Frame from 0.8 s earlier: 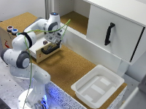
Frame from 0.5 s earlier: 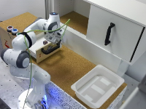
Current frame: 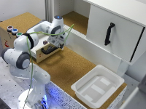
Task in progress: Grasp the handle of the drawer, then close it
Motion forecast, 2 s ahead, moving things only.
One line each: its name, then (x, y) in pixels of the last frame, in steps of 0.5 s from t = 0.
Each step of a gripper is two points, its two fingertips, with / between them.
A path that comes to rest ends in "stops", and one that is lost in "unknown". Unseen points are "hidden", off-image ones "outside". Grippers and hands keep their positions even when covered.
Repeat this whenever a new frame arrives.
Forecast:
wooden drawer with black handle: (43, 47) (43, 47) (43, 47) (43, 47) (40, 45)
gripper: (63, 46)/(56, 43) (64, 50)/(58, 46) (62, 50)/(59, 48) (60, 49)/(60, 49) (56, 47)/(56, 47)

